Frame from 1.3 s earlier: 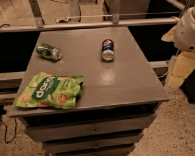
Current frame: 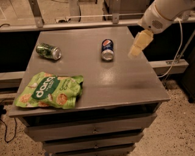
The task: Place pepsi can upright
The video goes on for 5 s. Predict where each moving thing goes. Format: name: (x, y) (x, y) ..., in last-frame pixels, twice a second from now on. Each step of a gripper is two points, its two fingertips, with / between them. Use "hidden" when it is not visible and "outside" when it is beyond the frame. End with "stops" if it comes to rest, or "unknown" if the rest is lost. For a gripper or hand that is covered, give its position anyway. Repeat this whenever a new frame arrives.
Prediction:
blue Pepsi can: (108, 50) (108, 50) (108, 50) (108, 50) (108, 50) (108, 49) (108, 46) (108, 41) (108, 35) (108, 33) (111, 37)
robot gripper: (130, 57)/(138, 23) (116, 45)/(132, 22) (104, 37)/(125, 25) (97, 43)/(124, 32) (94, 47)/(122, 39) (94, 49)/(119, 42) (97, 46)/(115, 40) (98, 41)/(113, 34) (96, 33)/(110, 26) (95, 28)/(106, 21) (98, 30)/(105, 21)

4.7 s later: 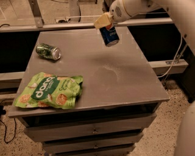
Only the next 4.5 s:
blue Pepsi can: (109, 34) (111, 38) (110, 41) (109, 44) (108, 48) (110, 50) (111, 50) (112, 50) stops
robot gripper: (96, 27)/(105, 20) (99, 31)/(105, 22) (101, 36)/(103, 25) (100, 40)/(102, 28) (100, 46)/(102, 31) (101, 48)/(103, 34) (103, 48)/(105, 34) (104, 57)/(107, 32) (113, 63)/(118, 29) (128, 63)/(134, 28)

